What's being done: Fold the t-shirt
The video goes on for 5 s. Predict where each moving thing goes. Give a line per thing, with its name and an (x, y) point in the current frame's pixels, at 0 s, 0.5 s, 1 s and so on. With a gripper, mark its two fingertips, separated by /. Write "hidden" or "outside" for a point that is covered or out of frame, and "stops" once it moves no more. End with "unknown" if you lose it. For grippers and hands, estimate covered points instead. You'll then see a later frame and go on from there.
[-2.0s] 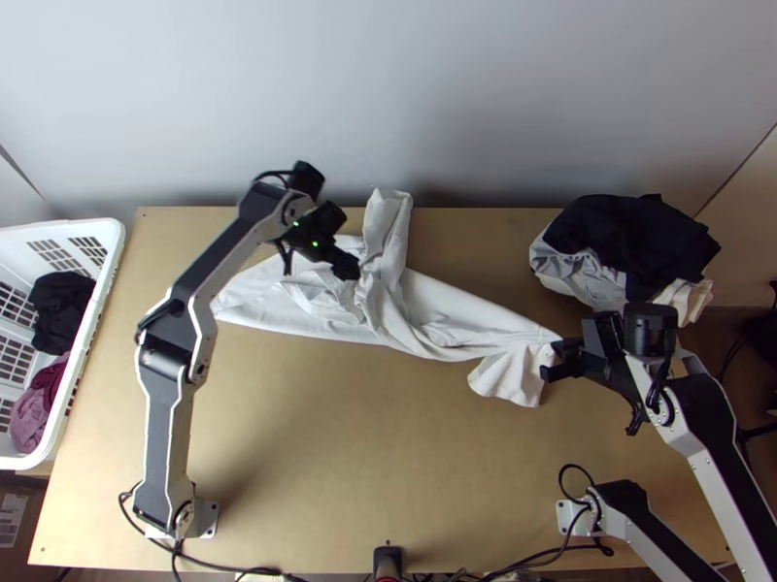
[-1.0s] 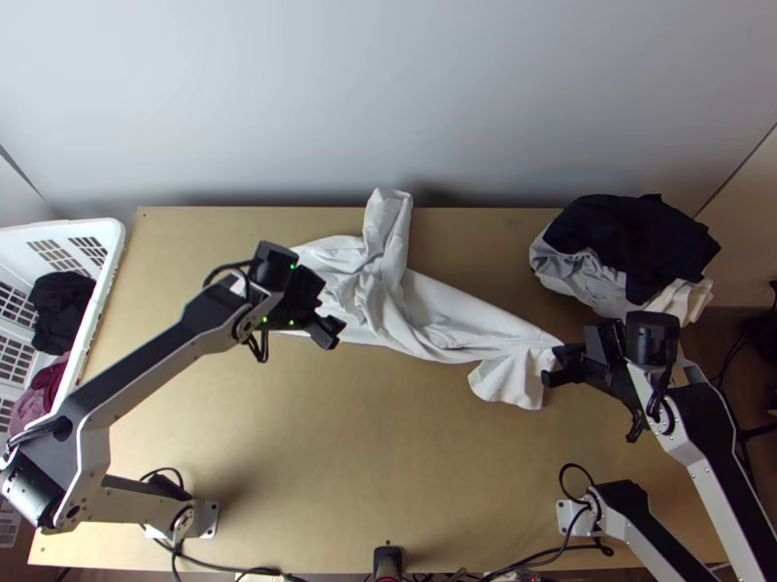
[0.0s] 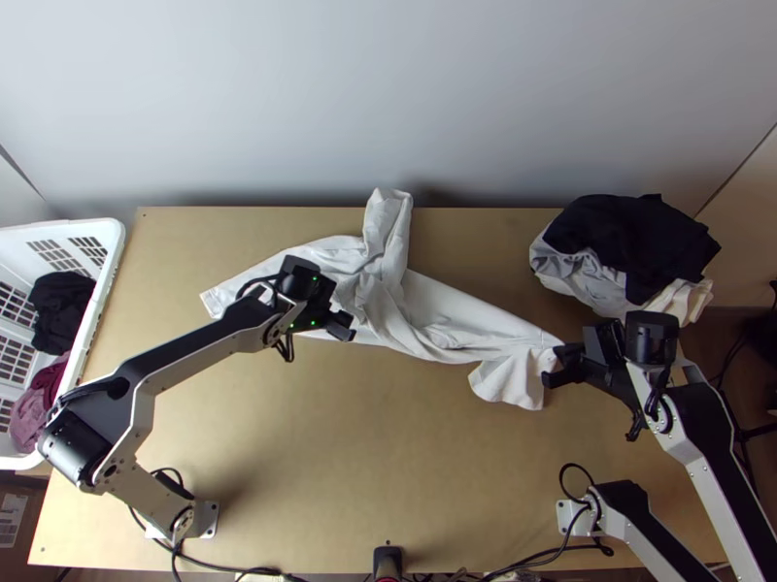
white t-shirt: (384, 304) (384, 304) (383, 303) (379, 290) (370, 257) (352, 240) (370, 277) (384, 331) (364, 348) (357, 373) (361, 380)
robot's left gripper: (329, 305)/(352, 319) (346, 302)/(348, 304) (336, 290)/(336, 290) (274, 249)/(274, 249) (175, 182)/(175, 182) outside outside outside (40, 242)/(40, 242) (204, 278)/(204, 278) (248, 293)/(248, 293)
robot's right gripper: (554, 347)/(554, 347) (554, 348)/(554, 348) (556, 342)/(556, 342) (573, 305)/(573, 305) (623, 243)/(623, 243) (667, 171)/(667, 171) outside outside (663, 247)/(663, 247) (518, 291)/(518, 291) (484, 305)/(492, 302)

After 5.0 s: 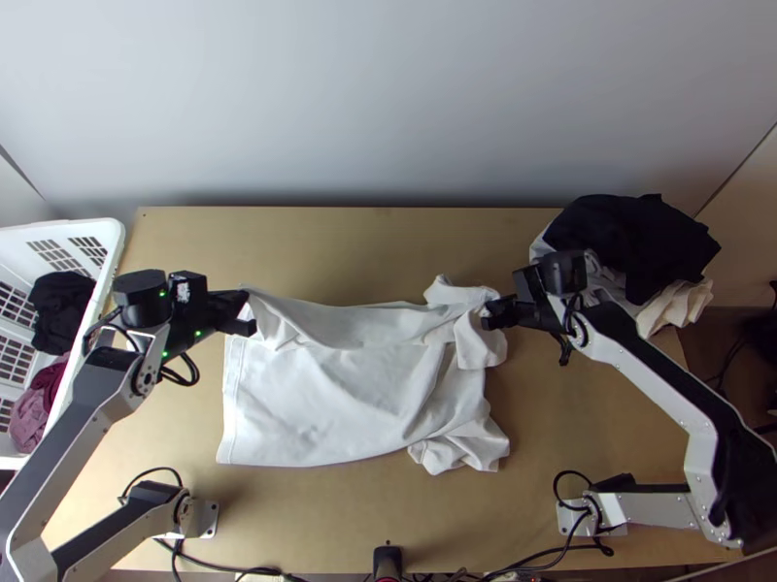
white t-shirt: (361, 380) (361, 380) (361, 380) (360, 379) (359, 378) (353, 363) (361, 307) (380, 263) (370, 292) (374, 353) (391, 407)
robot's left gripper: (248, 293)/(248, 293) (252, 292)/(252, 292) (254, 291)/(254, 291) (248, 288)/(248, 288) (247, 286)/(247, 286) (215, 248)/(215, 248) (142, 176)/(142, 176) (3, 111)/(3, 111) outside outside outside
robot's right gripper: (484, 305)/(492, 302) (474, 333)/(507, 318) (454, 382)/(481, 358) (445, 379)/(470, 355) (466, 353)/(467, 352) (500, 279)/(500, 279) (605, 186)/(606, 186) outside outside stops

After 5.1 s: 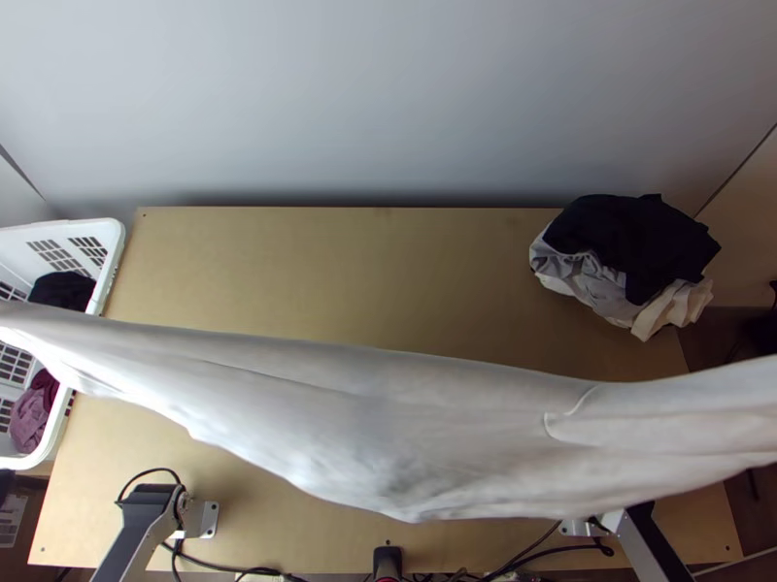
white t-shirt: (395, 418) (388, 366) (396, 319) (376, 331) (367, 330) (364, 320) (362, 315) (357, 314) (355, 317) stops
robot's left gripper: outside (48, 281)/(48, 281) (107, 221)/(107, 221) (173, 207)/(173, 207) (207, 198)/(207, 198) (225, 202)/(225, 202) (236, 191)/(236, 191) (228, 192)/(228, 192) (229, 205)/(229, 205) (229, 214)/(229, 214) (224, 241)/(251, 243)
robot's right gripper: outside outside (717, 146)/(718, 146) (577, 156)/(578, 156) (526, 157)/(526, 157) (519, 148)/(520, 148) (503, 153)/(503, 153) (491, 174)/(491, 174) (482, 183)/(482, 183) (476, 208)/(477, 208) (457, 245)/(490, 234)

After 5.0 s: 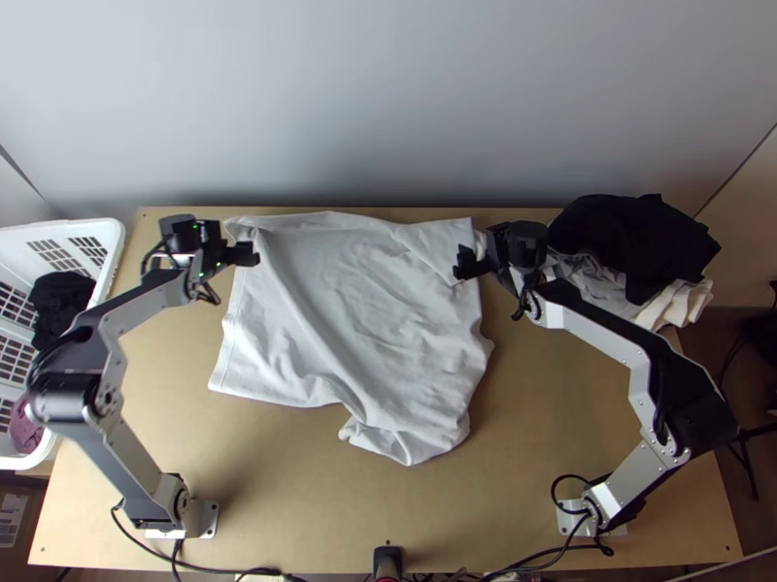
white t-shirt: (354, 323) (354, 323) (354, 323) (354, 323) (354, 324) (355, 323) (355, 321) (356, 320) (357, 326) (359, 337) (359, 341)
robot's left gripper: (224, 241)/(251, 243) (201, 308)/(233, 312) (207, 354)/(237, 363) (205, 383)/(233, 392) (217, 390)/(217, 390) (209, 370)/(209, 370) (204, 367)/(204, 367) (203, 374)/(203, 374) (195, 392)/(195, 392) (192, 393)/(192, 393) (198, 396)/(198, 396)
robot's right gripper: (457, 245)/(490, 234) (469, 263)/(510, 251) (459, 299)/(498, 280) (450, 327)/(486, 301) (450, 420)/(474, 379) (451, 476)/(464, 429) (446, 448)/(453, 431) (468, 414)/(469, 414) (488, 418)/(488, 417) (470, 402)/(470, 402) (442, 432)/(461, 400)

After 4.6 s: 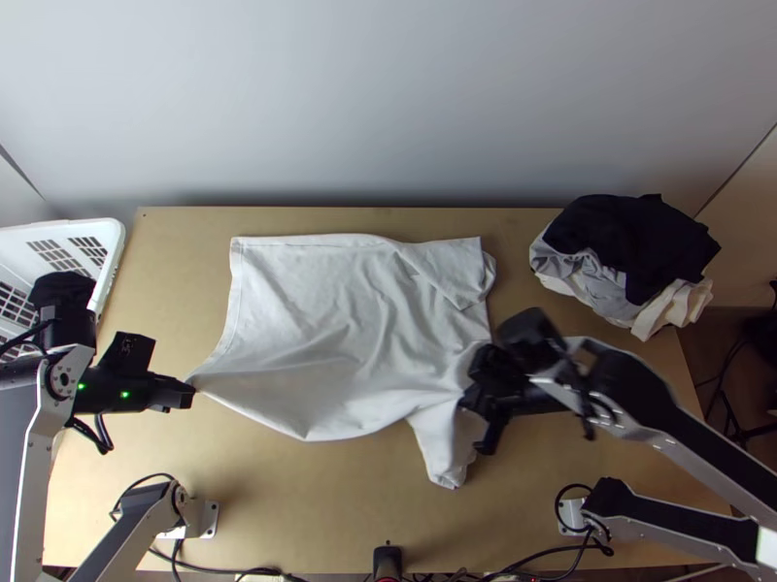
white t-shirt: (359, 339) (359, 342) (358, 344) (358, 346) (357, 346) (357, 347) (357, 348) (359, 353) (359, 359) stops
robot's left gripper: (193, 394)/(193, 394) (198, 396)/(198, 396) (202, 394)/(202, 394) (204, 411)/(204, 411) (191, 423)/(191, 423) (192, 424)/(192, 424) (193, 420)/(193, 420) (186, 425)/(186, 425) (175, 442)/(175, 442) (177, 445)/(177, 445) (167, 392)/(200, 404)
robot's right gripper: (458, 403)/(458, 403) (451, 429)/(472, 396) (489, 438)/(514, 406) (483, 434)/(488, 427) (503, 444)/(506, 439) (482, 447)/(499, 415) (488, 443)/(490, 441) (514, 490)/(514, 490) (498, 539)/(498, 538) (483, 552)/(489, 537) (475, 446)/(494, 429)

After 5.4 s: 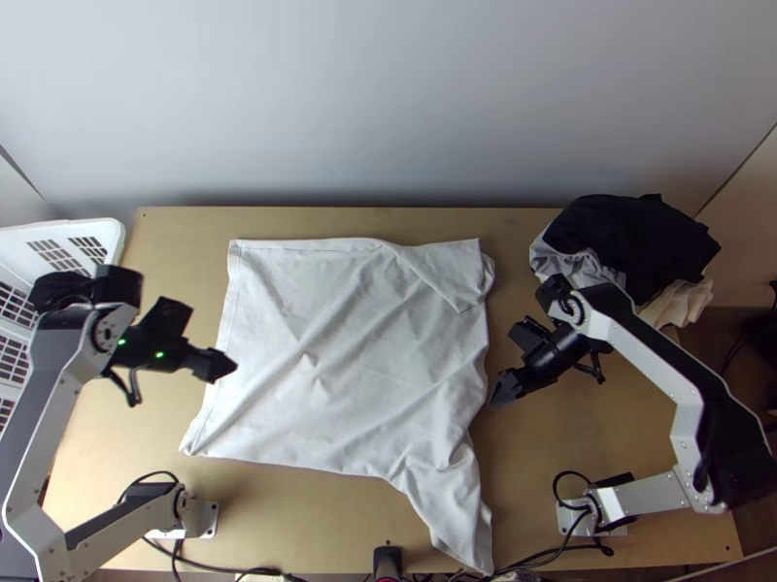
robot's left gripper: (204, 358)/(237, 369) (234, 350)/(266, 363) (239, 359)/(270, 373) (240, 366)/(270, 381) (244, 341)/(275, 355) (245, 300)/(276, 311) (240, 290)/(272, 300) (222, 255)/(255, 261) (225, 249)/(251, 252) (228, 251)/(250, 253) (234, 232)/(234, 232)
robot's right gripper: (486, 408)/(511, 397) (467, 393)/(489, 389) (426, 355)/(427, 355) (396, 390)/(411, 382) (437, 312)/(460, 306) (453, 309)/(481, 295) (455, 289)/(459, 287) (462, 249)/(462, 249) (460, 216)/(461, 216) (462, 195)/(463, 195) (471, 166)/(472, 166)

